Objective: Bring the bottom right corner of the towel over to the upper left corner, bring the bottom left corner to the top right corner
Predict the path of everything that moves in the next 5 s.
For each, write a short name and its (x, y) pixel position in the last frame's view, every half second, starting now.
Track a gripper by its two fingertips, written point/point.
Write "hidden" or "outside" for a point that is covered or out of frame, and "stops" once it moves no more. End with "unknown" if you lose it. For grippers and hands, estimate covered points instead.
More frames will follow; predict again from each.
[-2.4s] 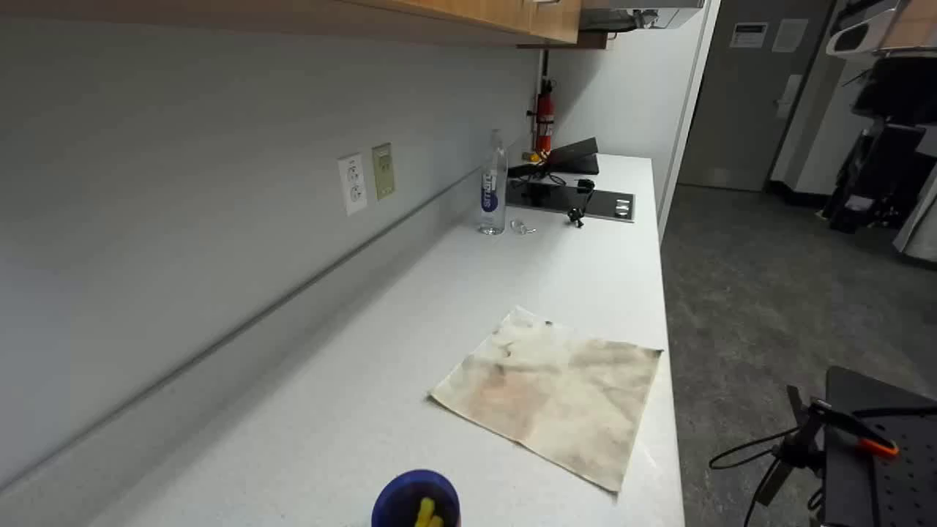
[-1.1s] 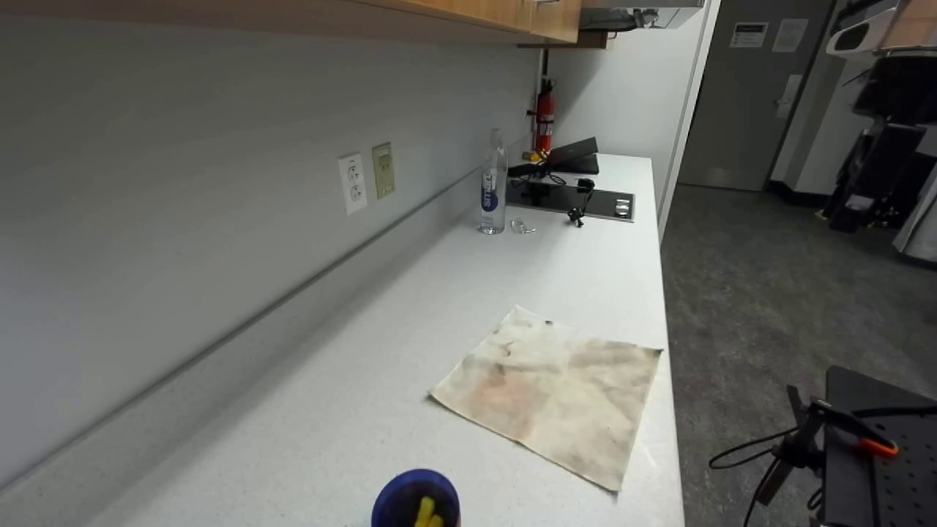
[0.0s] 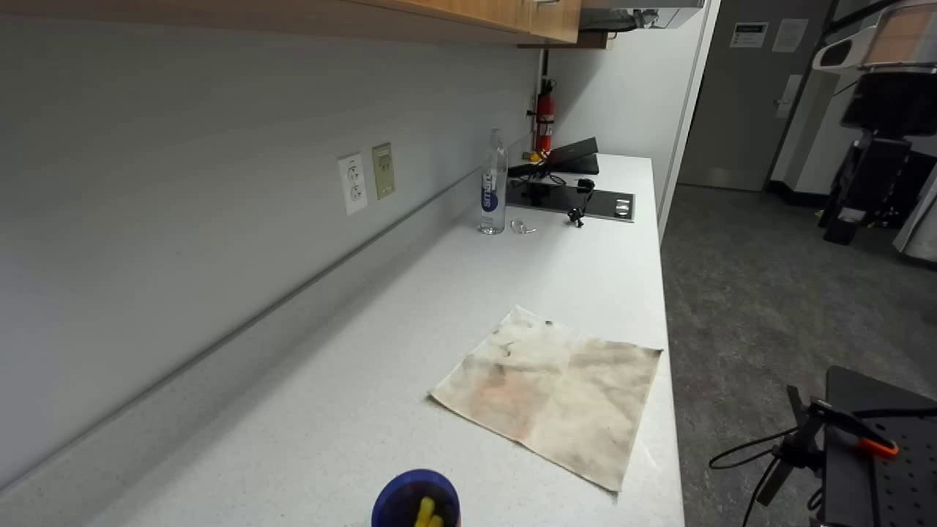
gripper: (829, 226)/(835, 240) (804, 231)/(805, 245) (763, 253)/(757, 269) (758, 258)/(752, 274) (727, 265)/(713, 279) (699, 282)/(677, 292) (697, 282)/(674, 291) (693, 287)/(670, 298) (679, 304)/(654, 317) (675, 322)/(650, 336) (676, 332)/(650, 347)

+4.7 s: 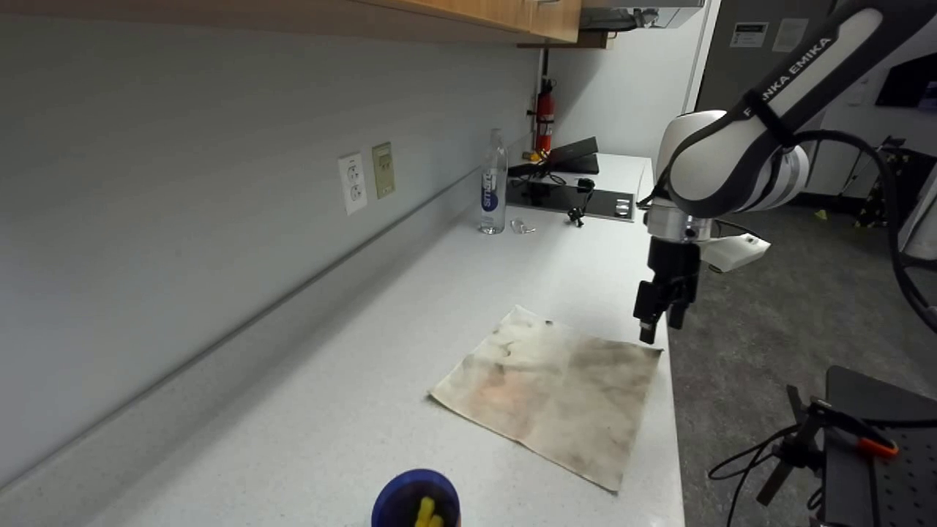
gripper: (676, 327)/(650, 341) (676, 333)/(650, 348) (670, 345)/(644, 361) (665, 353)/(639, 369) (657, 357)/(638, 368) (642, 359)/(638, 361) (655, 354)/(652, 356) (643, 339)/(640, 341) (603, 326)/(599, 328) (559, 321)/(555, 324) (575, 331)/(572, 334)

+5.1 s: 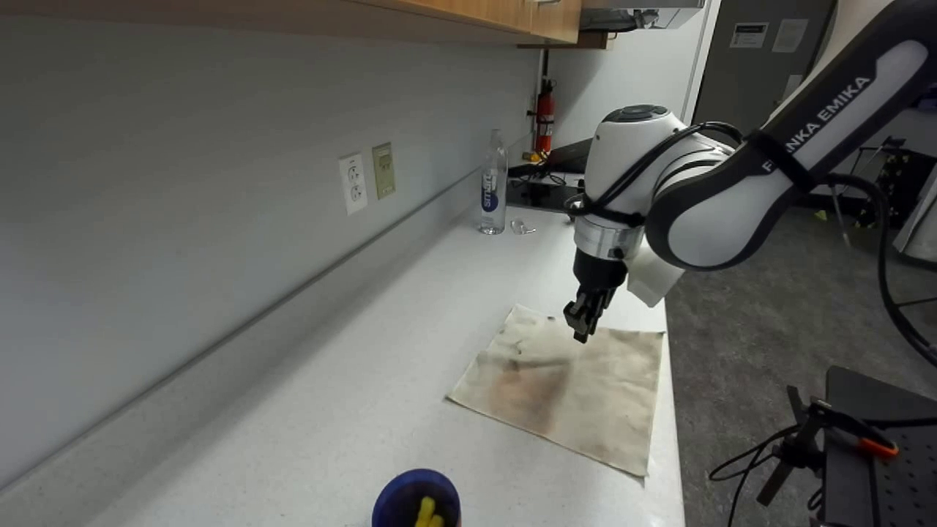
gripper: (587, 331)/(581, 338) (636, 314)/(618, 336) (658, 315)/(638, 336) (661, 333)/(644, 351) (661, 339)/(643, 357) (662, 332)/(646, 351) (654, 342)/(639, 361) (642, 345)/(635, 354) (636, 350)/(635, 351) (620, 349)/(620, 350) (583, 339)/(582, 340)

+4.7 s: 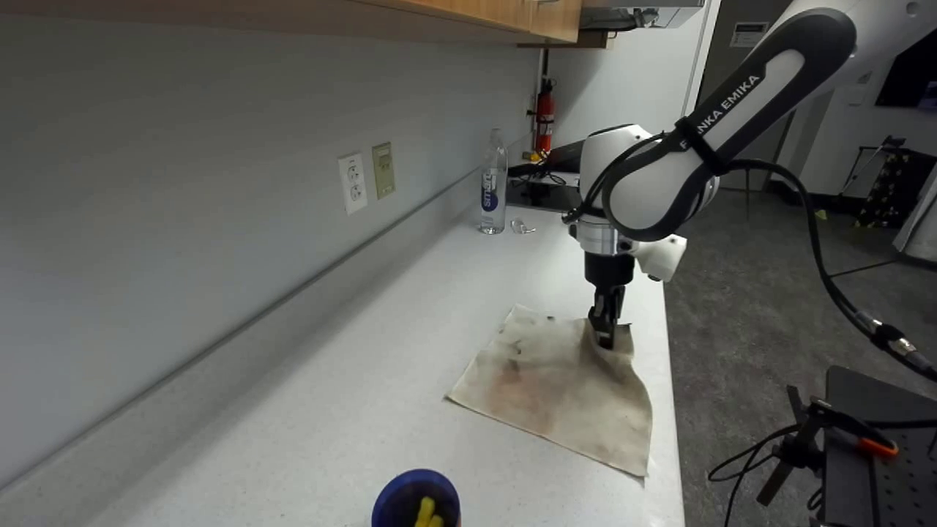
stained beige towel: (562, 386) (552, 390) (545, 392) (541, 394) (538, 394) stops
gripper: (609, 346)/(609, 346) (571, 339)/(570, 340) (544, 352)/(544, 352) (523, 359)/(523, 360) (506, 371)/(505, 372) (489, 372)/(489, 373) (488, 372)/(478, 388) (493, 355)/(470, 391) (542, 363)/(517, 402) (601, 393)/(579, 436) (627, 419)/(607, 464)

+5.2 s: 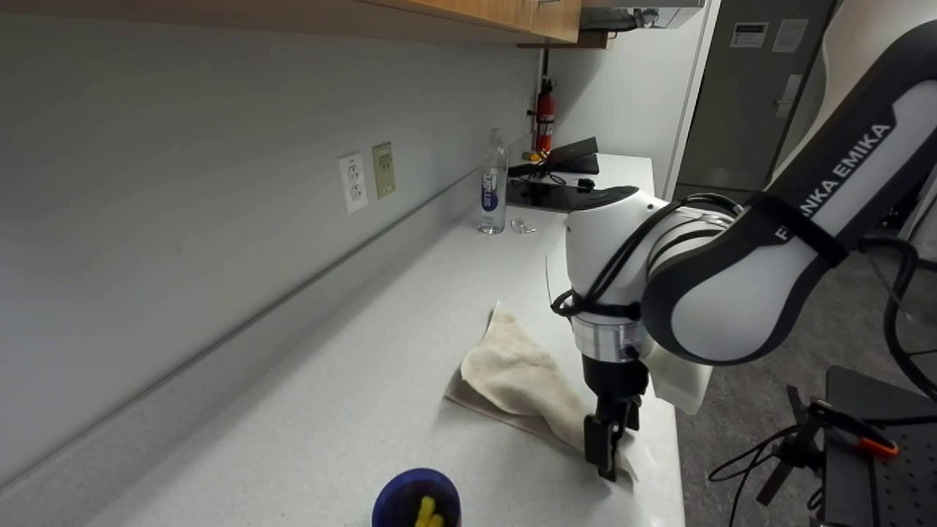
stained beige towel: (531, 392) (530, 391) (529, 390) (551, 399) (571, 405) (564, 397) (547, 387) (539, 380) (533, 378) stops
gripper: (630, 428)/(609, 474) (613, 445)/(600, 473) (604, 449)/(602, 455) (650, 453)/(647, 458) (698, 453)/(696, 459) (653, 386)/(652, 391) (583, 338)/(581, 343) (552, 329)/(549, 333) (544, 319)/(531, 332) (548, 306)/(516, 335) (569, 305)/(539, 337)

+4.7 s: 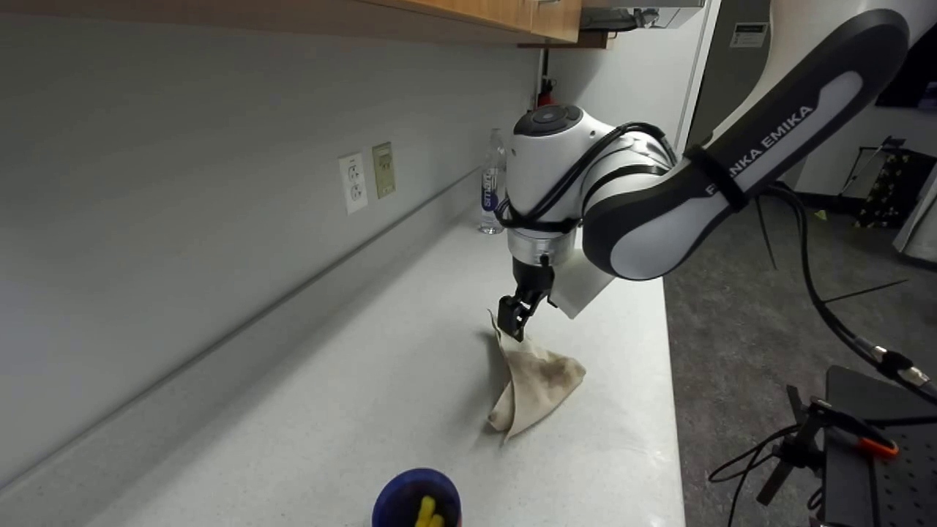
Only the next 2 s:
gripper: (552, 305)/(519, 336) (579, 301)/(551, 333) (598, 281)/(580, 312) (615, 267)/(606, 292) (618, 268)/(611, 293)

